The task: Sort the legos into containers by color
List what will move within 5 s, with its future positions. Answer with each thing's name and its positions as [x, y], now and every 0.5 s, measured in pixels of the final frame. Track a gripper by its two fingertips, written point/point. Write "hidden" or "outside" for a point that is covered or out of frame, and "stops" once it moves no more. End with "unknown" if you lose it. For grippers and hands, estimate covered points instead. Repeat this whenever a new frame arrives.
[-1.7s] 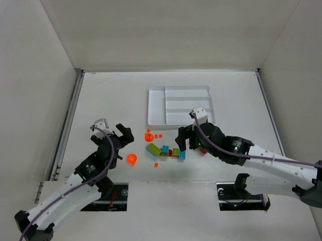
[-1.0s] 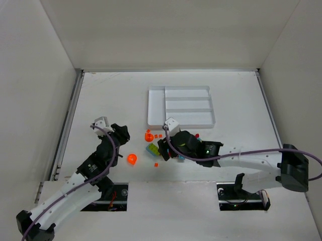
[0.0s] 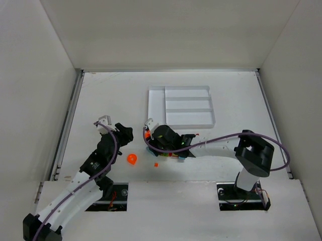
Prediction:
long lime green brick: hidden hidden hidden [165, 109] [159, 111] [157, 109] [156, 109] [156, 109] [158, 104] [158, 99] [157, 108]
rounded teal brick: [151, 151] [151, 151] [154, 136] [157, 113] [151, 110] [150, 108] [148, 107] [142, 109] [135, 114] [137, 120] [141, 122]
robot's left gripper: [123, 131]/[131, 128] [124, 132]/[132, 129] [125, 132]/[133, 129] [134, 120]/[143, 117] [143, 113]/[150, 110] [143, 110]/[147, 107] [145, 110]/[147, 108] [142, 112]/[144, 110] [130, 116]/[132, 114] [133, 122]/[136, 120] [136, 125]/[140, 123]
robot's right gripper: [150, 149]/[154, 144] [150, 149]/[155, 143] [151, 148]/[155, 144] [164, 105]/[168, 105] [157, 109]/[158, 111] [156, 105]/[156, 107] [154, 106]/[154, 109] [152, 107]/[152, 110] [155, 104]/[156, 106] [155, 97]/[160, 98] [152, 100]/[162, 101]

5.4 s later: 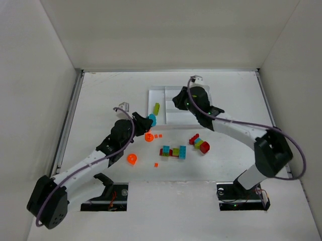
rounded teal brick: [151, 120] [173, 114] hidden [175, 119] stops
red brick: [164, 152] [164, 152] [164, 152] [164, 152] [164, 152] [164, 152] [164, 150] [164, 143] [166, 134] [167, 132] [168, 130]
square lime green brick: [166, 153] [166, 153] [166, 153] [166, 153] hidden hidden hidden hidden [171, 133] [172, 133] [176, 129]
square teal brick: [166, 149] [166, 149] [166, 149] [166, 149] hidden hidden hidden hidden [175, 132] [176, 131] [180, 128]
robot's left gripper: [147, 121]/[152, 120] [170, 112]/[176, 112] [173, 117]/[179, 118] [167, 115]/[179, 117] [149, 117]/[159, 117] [140, 130]/[150, 129] [140, 133]/[149, 132] [143, 133]/[153, 131] [158, 133]/[167, 132] [166, 132]/[169, 131] [167, 129]/[169, 129]
robot's right gripper: [174, 99]/[175, 99] [192, 114]/[200, 116] [193, 112]/[201, 115] [192, 113]/[201, 116] [168, 128]/[176, 127] [161, 149]/[169, 146] [162, 149]/[169, 147] [169, 132]/[175, 132] [173, 130]/[177, 130] [173, 130]/[177, 130] [176, 128]/[179, 129]

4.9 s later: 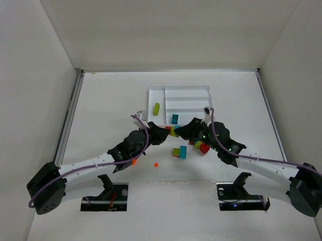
red brick: [168, 131] [168, 130] [171, 109] [174, 92] [181, 92] stops
square lime green brick: [174, 132] [184, 122] [188, 125] [190, 128] [191, 129] [189, 128] [175, 122] [165, 122] [160, 120] [154, 121] [149, 120]
square teal brick: [178, 131] [188, 121] [192, 124] [194, 127] [194, 128] [193, 127] [180, 121] [169, 121] [164, 119] [166, 121] [169, 114]
robot's left gripper: [167, 129]/[169, 129] [164, 128]/[166, 128] [167, 109]/[170, 109] [172, 89]/[174, 88] [170, 90]/[175, 87] [171, 105]/[177, 103] [166, 124]/[171, 121] [161, 124]/[163, 121] [159, 122]/[160, 120] [152, 124]/[153, 122] [146, 123]/[149, 122]
robot's right gripper: [175, 129]/[179, 129] [185, 120]/[188, 121] [189, 121]/[193, 122] [191, 127]/[195, 128] [191, 127]/[195, 128] [190, 126]/[194, 127] [177, 120]/[179, 121] [166, 120]/[168, 122] [162, 118]/[162, 120] [164, 120]/[164, 123] [167, 113]/[169, 115]

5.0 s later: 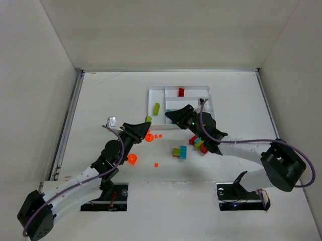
square lime green brick: [148, 120] [152, 117] [155, 112] [159, 107] hidden [161, 119] [161, 119] [161, 119] hidden hidden [160, 119]
square teal brick: [169, 113] hidden [183, 120] stops
round orange piece: [149, 137] [149, 137] [149, 137] [149, 137] [149, 137] [149, 137] hidden hidden hidden [153, 133] [154, 133]
robot's left gripper: [146, 123]/[149, 122] [149, 121]/[154, 120] [152, 115]/[157, 113] [157, 111]/[163, 110] [156, 114]/[165, 113] [136, 115]/[145, 113] [119, 145]/[128, 139] [120, 157]/[130, 152] [123, 159]/[133, 155] [124, 160]/[136, 156] [129, 159]/[139, 156]
robot's right gripper: [167, 112]/[169, 115] [181, 115]/[186, 117] [182, 115]/[193, 118] [188, 127]/[196, 128] [194, 141]/[202, 142] [155, 146]/[165, 143] [143, 136]/[152, 133] [146, 133]/[150, 133] [151, 133]/[153, 132] [153, 128]/[155, 128] [154, 128]/[157, 128]

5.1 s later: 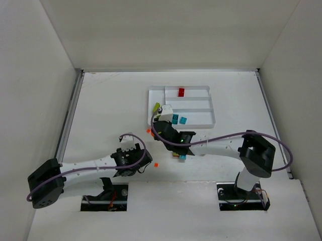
round orange piece: [154, 133] [179, 106] [191, 100] [190, 98] [190, 104] stops
robot's left gripper: [129, 159]/[139, 156] [135, 148]/[143, 147] [149, 117]/[157, 116] [166, 102]/[174, 100] [169, 103]/[177, 101] [170, 103]/[177, 102] [167, 103]/[177, 102] [149, 108]/[154, 107] [139, 129]/[146, 127] stops
robot's right gripper: [154, 128]/[157, 127] [177, 104]/[180, 104] [191, 97]/[193, 98] [191, 94]/[194, 94] [189, 98]/[196, 100] [186, 104]/[194, 106] [183, 122]/[187, 123] [160, 134]/[167, 133] [155, 133]/[163, 131] [155, 135]/[160, 133] [156, 134]/[158, 134]

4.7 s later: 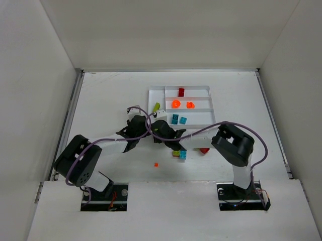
robot's left gripper: [141, 130]/[148, 128] [142, 129]/[149, 128] [145, 130]/[151, 129] [148, 129]/[151, 129] [147, 130]/[153, 129] [148, 130]/[155, 130] [150, 130]/[155, 130] [151, 131]/[154, 131] [147, 130]/[150, 130] [139, 121]/[142, 120] [139, 121]/[142, 120]
robot's right gripper: [154, 135]/[159, 133] [156, 135]/[159, 134] [160, 131]/[162, 130] [174, 112]/[177, 112] [199, 97]/[201, 98] [197, 98]/[200, 99] [194, 98]/[200, 100] [176, 122]/[182, 122] [165, 134]/[172, 134] [161, 134]/[166, 133] [162, 136]/[165, 135]

